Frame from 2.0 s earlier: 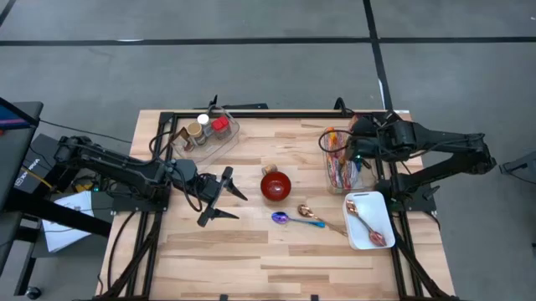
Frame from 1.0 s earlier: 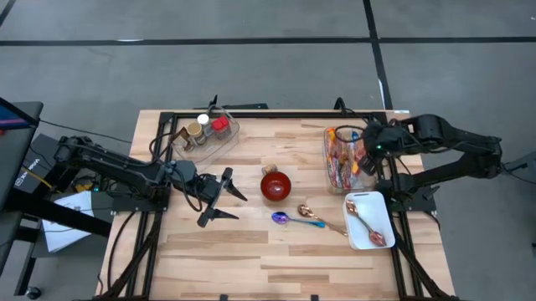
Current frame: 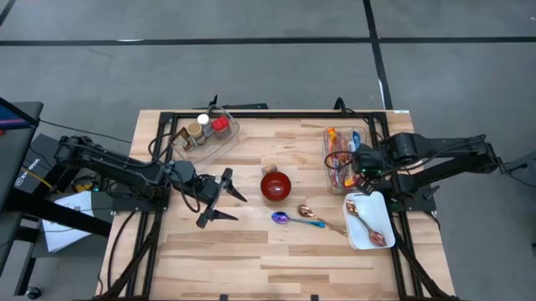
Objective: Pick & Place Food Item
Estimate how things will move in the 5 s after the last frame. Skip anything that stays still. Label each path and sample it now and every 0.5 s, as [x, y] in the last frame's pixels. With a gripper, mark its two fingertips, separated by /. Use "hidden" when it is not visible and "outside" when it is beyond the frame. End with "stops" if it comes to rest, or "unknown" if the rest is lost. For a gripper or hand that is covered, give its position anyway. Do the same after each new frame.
robot's right gripper: [367, 172]/[367, 172] [367, 167]/[367, 167] [372, 171]/[372, 171] [369, 176]/[369, 176] [371, 175]/[371, 175] [367, 175]/[367, 175] [365, 181]/[368, 175] [370, 176]/[375, 168] [374, 168]/[376, 165] stops

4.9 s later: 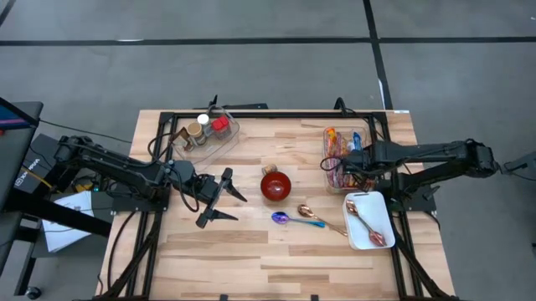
robot's left gripper: [247, 202]/[239, 220] [247, 202]/[239, 220] [247, 202]/[239, 220] [247, 202]/[239, 220] [247, 202]/[239, 220] [247, 202]/[239, 220] [247, 202]/[239, 220] [247, 202]/[239, 220] [247, 202]/[239, 220] [247, 203]/[238, 220] [243, 212]/[236, 232]
robot's right gripper: [368, 167]/[370, 165] [369, 162]/[371, 160] [365, 164]/[367, 161] [363, 166]/[365, 163] [365, 166]/[367, 163] [363, 173]/[364, 170] [367, 176]/[369, 174] [362, 174]/[364, 172] [360, 168]/[362, 166] [337, 203]/[336, 199] [321, 231]/[320, 223]

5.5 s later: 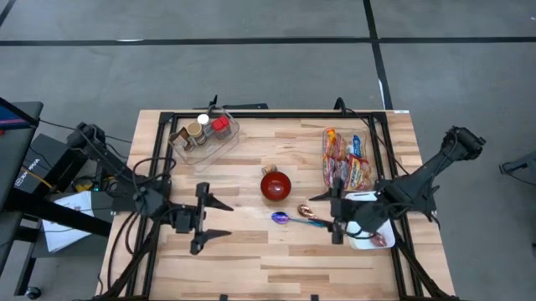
robot's left gripper: [234, 211]/[232, 233] [228, 183]/[234, 202] [222, 171]/[231, 188] [243, 151]/[244, 167] [257, 136]/[259, 142] [263, 154]/[263, 155] [267, 163]/[267, 163] [267, 162]/[267, 162] [263, 171]/[263, 171] [260, 177]/[260, 177] [268, 176]/[268, 176]
robot's right gripper: [309, 219]/[309, 201] [305, 219]/[306, 204] [298, 208]/[300, 195] [298, 204]/[300, 190] [297, 205]/[300, 192] [295, 206]/[298, 192] [296, 206]/[298, 193] [296, 208]/[298, 194] stops

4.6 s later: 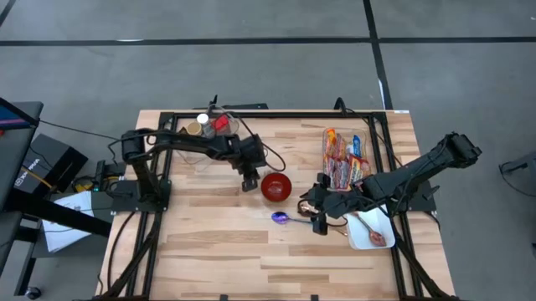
robot's left gripper: [259, 179]/[259, 179] [272, 172]/[272, 172] [279, 155]/[279, 156] [283, 142]/[288, 153] [285, 153]/[290, 165] [285, 156]/[289, 169] [282, 156]/[286, 169] [281, 154]/[285, 162] [279, 150]/[281, 156] [270, 131]/[267, 144] [274, 125]/[269, 139]
robot's right gripper: [299, 212]/[300, 198] [298, 211]/[300, 197] [303, 207]/[305, 193] [311, 197]/[314, 183] [329, 192]/[330, 178] [336, 187]/[337, 173] [335, 188]/[336, 173] [335, 188]/[336, 173] [335, 188]/[336, 173] [337, 191]/[338, 177] [339, 195]/[337, 180]

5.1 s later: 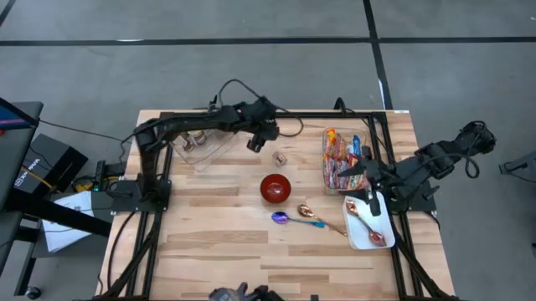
small glass spice jar: [280, 158] [276, 162] [274, 163] [273, 164] [272, 166] [271, 159] [270, 148] [265, 133] [265, 138] [268, 150] [270, 154]
robot's left gripper: [276, 125]/[270, 138] [281, 145]/[271, 156] [279, 153]/[269, 164] [281, 156]/[272, 167] [280, 163]/[274, 171] [272, 162]/[268, 170] [282, 149]/[279, 158] [272, 124]/[270, 133] [272, 129]/[270, 136] [277, 143]/[274, 150] [279, 147]/[277, 154]
robot's right gripper: [339, 192]/[338, 177] [341, 189]/[340, 175] [341, 190]/[340, 176] [342, 191]/[340, 177] [342, 193]/[340, 179] [342, 196]/[340, 181] [339, 188]/[339, 173] [329, 175]/[331, 161] [307, 163]/[311, 147] [287, 171]/[291, 146] [278, 172]/[280, 145]

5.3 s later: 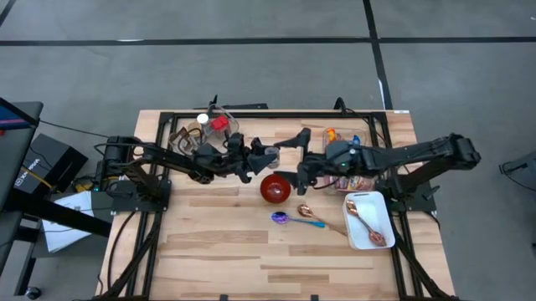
small glass spice jar: [271, 156] [272, 156] [272, 157] [279, 166] [284, 171] [282, 166] [280, 160] [279, 156] stops
robot's left gripper: [280, 149]/[278, 156] [281, 150]/[279, 157] [281, 149]/[279, 157] [281, 145]/[282, 160] [277, 174]/[278, 188] [266, 177]/[272, 186] [272, 173]/[279, 181] [280, 163]/[285, 172] [283, 160]/[287, 168] [283, 158]/[286, 165] [280, 149]/[284, 157]
robot's right gripper: [274, 172]/[275, 145] [271, 169]/[272, 143] [272, 166]/[272, 150] [281, 169]/[282, 154] [284, 181]/[283, 166] [282, 178]/[280, 164] [278, 167]/[276, 153] [278, 164]/[276, 151] [278, 165]/[276, 151] [278, 167]/[276, 152] [280, 163]/[278, 142]

